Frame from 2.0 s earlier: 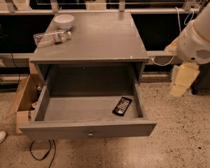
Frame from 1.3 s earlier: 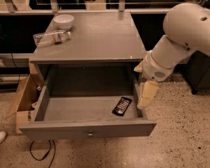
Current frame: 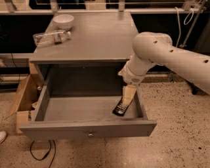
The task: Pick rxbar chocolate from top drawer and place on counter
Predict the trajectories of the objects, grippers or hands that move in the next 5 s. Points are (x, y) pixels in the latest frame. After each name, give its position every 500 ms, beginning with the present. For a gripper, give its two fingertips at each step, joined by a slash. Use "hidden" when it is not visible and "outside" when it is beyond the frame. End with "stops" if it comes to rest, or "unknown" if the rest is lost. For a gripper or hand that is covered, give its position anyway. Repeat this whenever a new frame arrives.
black rxbar chocolate bar: (122, 106) (122, 106) (122, 106) (122, 106) (122, 106) (122, 106) (122, 107) (122, 108) (121, 109) (119, 108) (118, 105)
robot gripper with yellow fingers: (118, 74)/(125, 105) (115, 80)/(121, 109) (113, 83)/(121, 112) (112, 87)/(121, 114) (115, 90)/(125, 116) (119, 91)/(130, 117) (121, 94)/(131, 115) (123, 98)/(130, 113) (125, 102)/(129, 110) (123, 100)/(126, 109) (123, 97)/(125, 104)

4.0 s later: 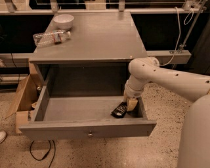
black rxbar chocolate bar: (121, 109) (119, 108) (118, 105) (126, 95) (131, 88) (133, 82) (130, 72) (129, 54) (127, 41) (124, 41) (121, 42)
robot gripper with yellow fingers: (125, 102)/(129, 110) (123, 100)/(126, 109) (123, 97)/(125, 104) (131, 88)/(133, 94) (137, 82)/(139, 88) (139, 76)/(141, 81) (137, 66)/(139, 72) (137, 48)/(139, 54) (136, 35)/(136, 41) (132, 37)/(131, 42) (129, 36)/(127, 44)

